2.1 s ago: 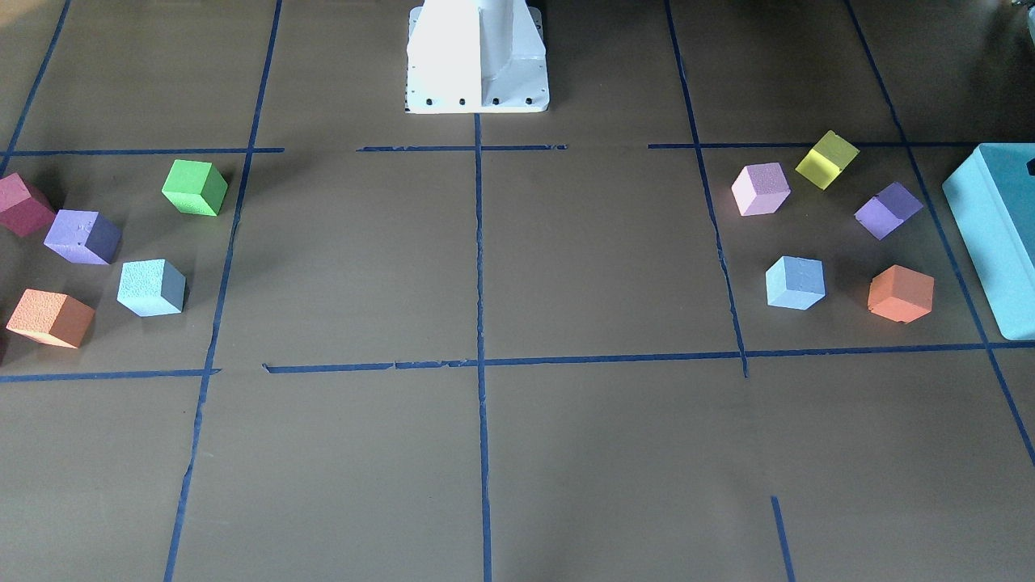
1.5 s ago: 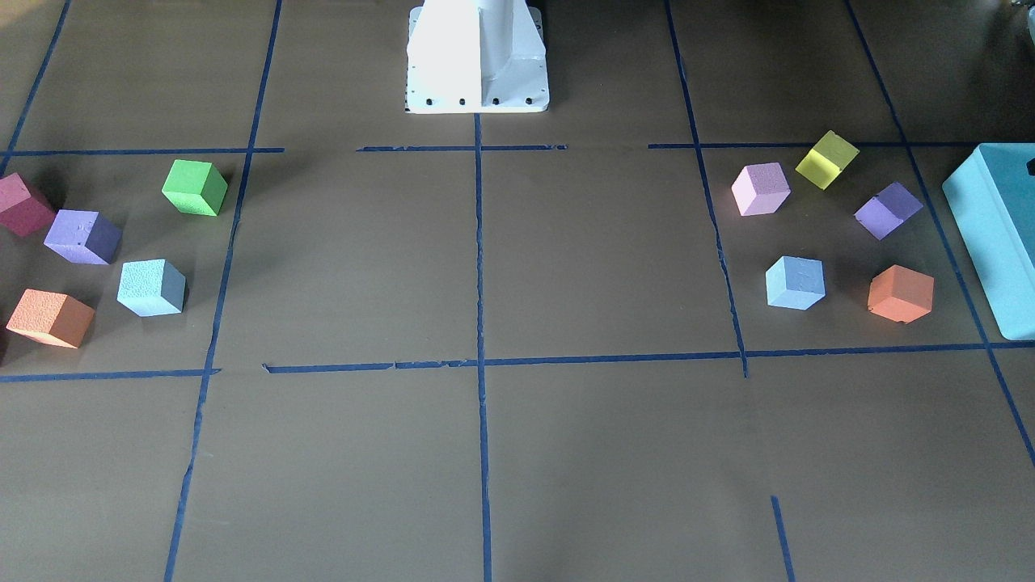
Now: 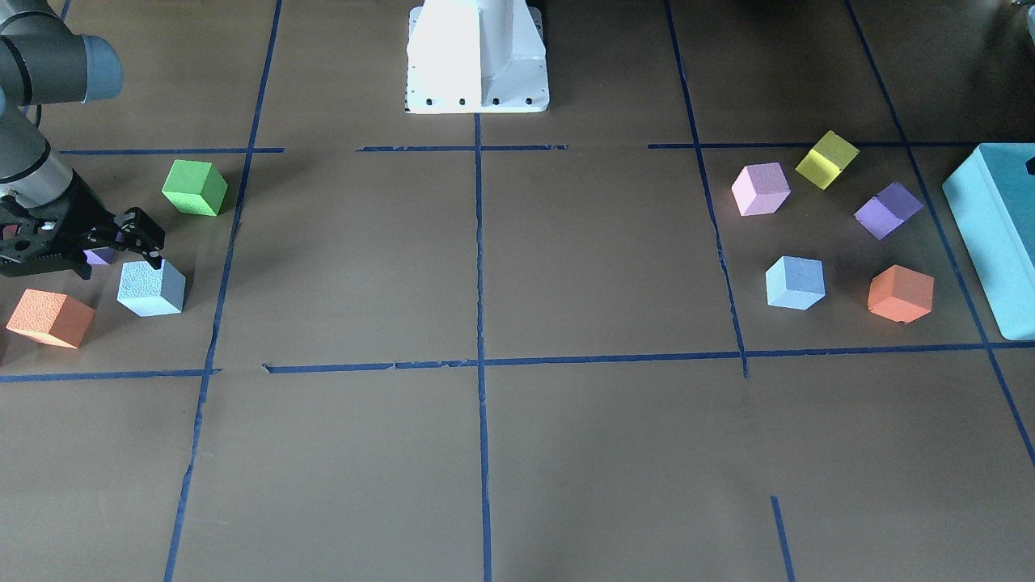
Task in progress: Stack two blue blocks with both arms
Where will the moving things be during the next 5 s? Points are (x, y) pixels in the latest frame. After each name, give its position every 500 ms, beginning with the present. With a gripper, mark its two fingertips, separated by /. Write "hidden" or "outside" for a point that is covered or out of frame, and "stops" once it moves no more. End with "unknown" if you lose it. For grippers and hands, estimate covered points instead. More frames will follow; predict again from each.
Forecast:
light blue foam block: (152, 288) (152, 288) (160, 288) (185, 290) (262, 289) (424, 284) (477, 284) (485, 286) stops
robot's left gripper: outside/(1031, 170) outside/(1031, 170) outside/(1031, 170) outside/(1031, 170) outside/(1031, 170) outside/(1031, 170) outside/(1032, 169) outside/(1032, 169) outside/(1032, 167) outside outside
robot's right gripper: (158, 266)/(93, 275) (168, 274)/(104, 282) (182, 283)/(122, 292) (184, 290)/(145, 296) (294, 291)/(257, 296) (471, 293)/(434, 292) (501, 287)/(465, 284) (522, 288)/(465, 285) (478, 291)/(410, 290) (182, 324)/(96, 340) outside

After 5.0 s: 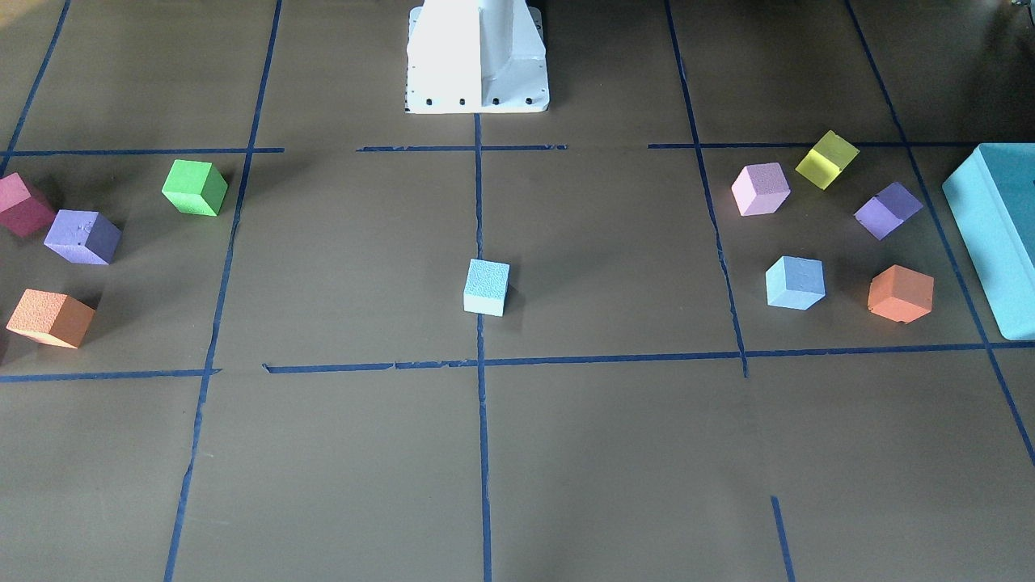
light blue foam block: (794, 283) (794, 283) (794, 283) (794, 283) (794, 283) (785, 283) (753, 285) (627, 276) (524, 268) (510, 269) (496, 271)
robot's left gripper: outside (1008, 209)/(942, 194) (892, 256)/(834, 245) (846, 276)/(792, 264) (828, 282)/(774, 271) (818, 294)/(772, 285) (789, 294)/(755, 288) (641, 278)/(602, 273) (506, 275)/(468, 270) stops

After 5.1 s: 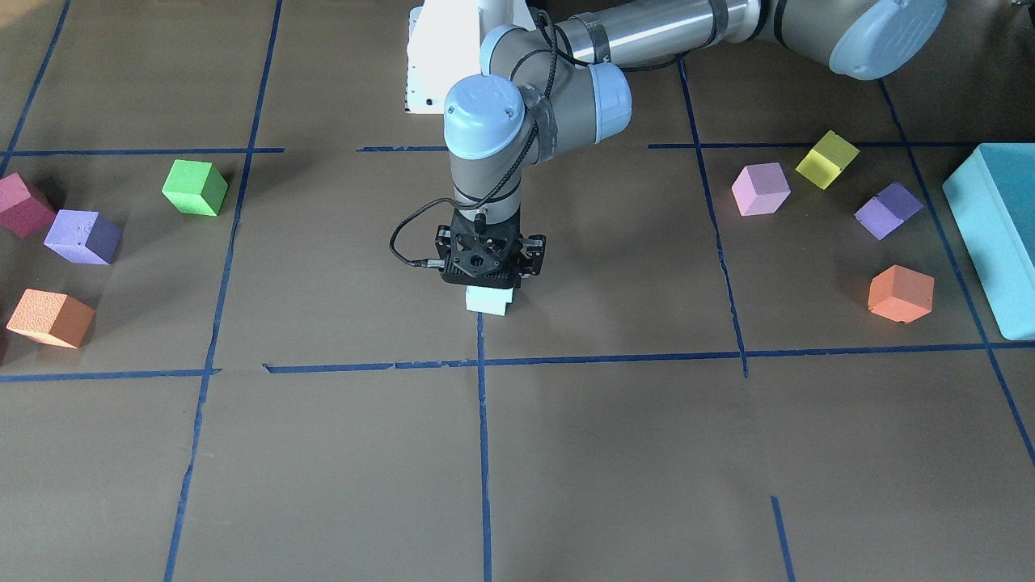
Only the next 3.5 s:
robot's left gripper: (513, 282)/(470, 277) (525, 271)/(462, 262) (676, 293)/(610, 279) (981, 283)/(914, 263) outside/(1033, 193) outside stops

